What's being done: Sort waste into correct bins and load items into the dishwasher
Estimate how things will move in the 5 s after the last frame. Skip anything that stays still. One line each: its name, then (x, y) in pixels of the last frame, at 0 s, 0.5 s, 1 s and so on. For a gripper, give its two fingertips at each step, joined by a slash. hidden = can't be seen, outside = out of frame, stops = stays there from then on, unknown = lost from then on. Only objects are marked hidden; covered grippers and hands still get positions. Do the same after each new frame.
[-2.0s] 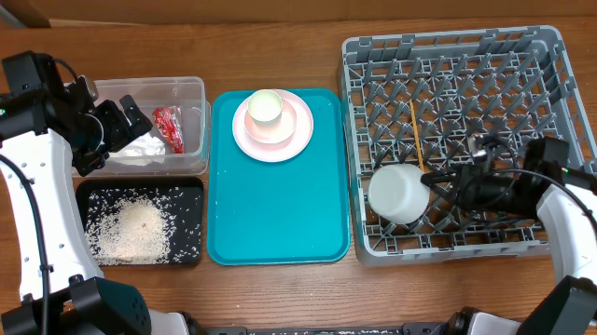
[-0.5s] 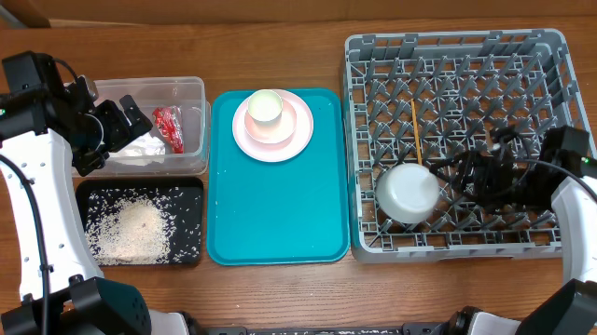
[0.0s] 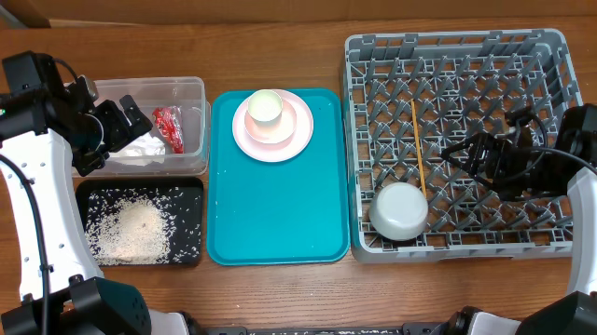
robot's right gripper: (441, 157)/(467, 171) (379, 176)/(418, 174) (349, 176)/(369, 171) (347, 156)/(361, 152) (346, 159)/(360, 155) (352, 166)/(360, 164) (355, 169)/(359, 168) (357, 172)/(360, 172) (349, 161)/(368, 157) (320, 72)/(347, 63) (237, 121)/(256, 104)

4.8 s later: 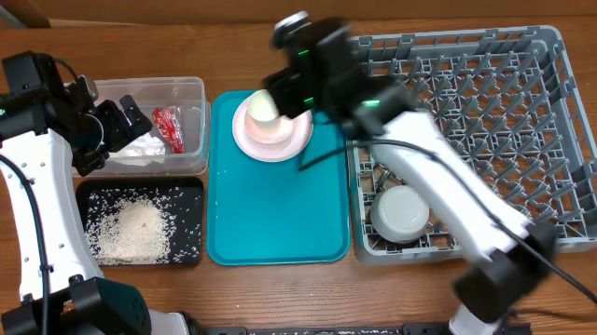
white cup: (265, 109) hidden hidden hidden (275, 100) (313, 130) (326, 174) (259, 203) (253, 216) (259, 223) (265, 231)
robot's right gripper: (264, 89)/(290, 74) (240, 123)/(257, 107) (250, 128)/(265, 112) (260, 121)/(262, 118) (263, 108)/(263, 108) (329, 148)/(330, 148) (360, 161)/(360, 160) (375, 152)/(376, 152) (315, 111)/(334, 101) (252, 132)/(271, 114) (257, 142)/(271, 128)

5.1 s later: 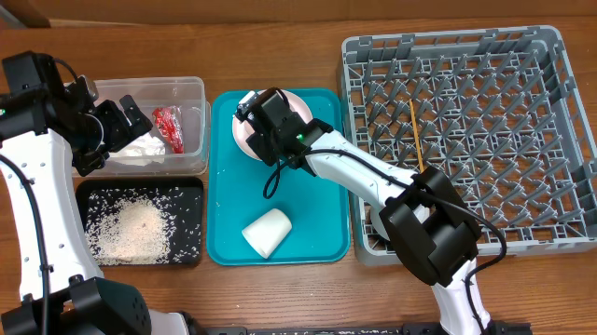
small pink bowl: (271, 120) (271, 120) (271, 120) (271, 118) (338, 88) (402, 106) (390, 121) (384, 131) (381, 136) (374, 140) (379, 141)
robot's right gripper: (257, 142)/(270, 129) (263, 144)/(270, 137) (268, 144)/(269, 142) (269, 140)/(269, 140) (326, 97)/(326, 97) (406, 101)/(406, 101) (398, 122)/(398, 122) (393, 131)/(393, 131) (389, 132)/(389, 132) (383, 133)/(383, 133) (390, 132)/(390, 132)

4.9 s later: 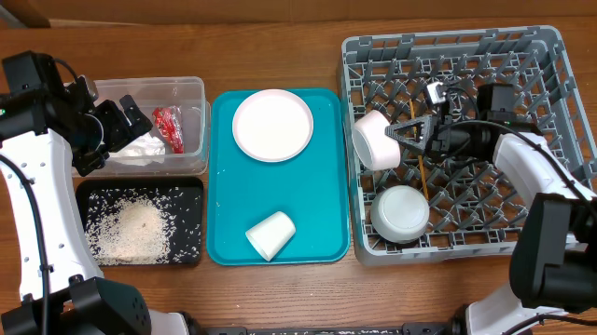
white cup: (271, 235) (271, 235) (271, 235) (271, 235) (271, 235) hidden (271, 235) (271, 227) (271, 218) (272, 212) (275, 208)
robot's right gripper: (386, 133)/(386, 133) (401, 128)/(400, 129) (420, 121)/(418, 125) (425, 109)/(433, 117) (306, 171)/(325, 158) (256, 271)/(264, 245) (265, 259)/(273, 232) (278, 240)/(287, 214) (283, 231)/(294, 205) (277, 227)/(288, 203) (273, 221)/(285, 197)

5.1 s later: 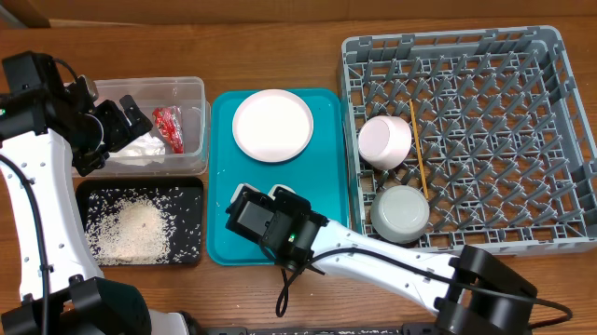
white cup: (275, 207) (275, 207) (270, 191) hidden (267, 199) (267, 197) (267, 194) (268, 190) (266, 190) (264, 191) (268, 173)
robot's right gripper: (273, 222)/(285, 198) (274, 218)/(284, 198) (282, 206)/(285, 200) (284, 204)/(284, 204) (288, 189)/(289, 189) (267, 215)/(279, 209) (272, 195)/(288, 192) (274, 192)/(289, 191) (269, 187)/(283, 185) (272, 188)/(278, 188) (274, 188)/(274, 188)

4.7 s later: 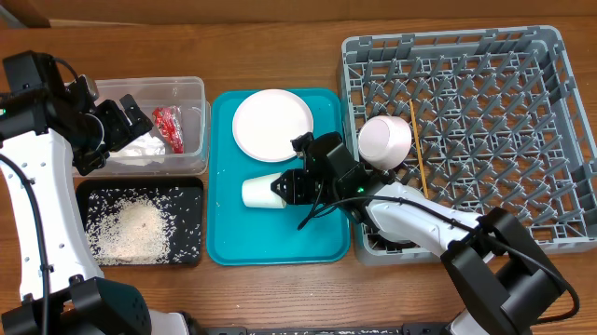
white cup: (264, 192) (270, 163) (277, 135) (301, 106) (342, 76) (351, 72) (351, 69) (360, 66) (366, 66) (366, 78) (368, 92)
robot's right gripper: (273, 188)/(278, 188) (273, 187)/(273, 187) (285, 125)/(285, 125) (315, 93)/(315, 93) (373, 71)/(373, 71) (368, 79)/(368, 79) (369, 72)/(369, 72) (371, 80)/(371, 80) (378, 83)/(379, 83) (395, 79)/(397, 82) (449, 77)/(463, 81)

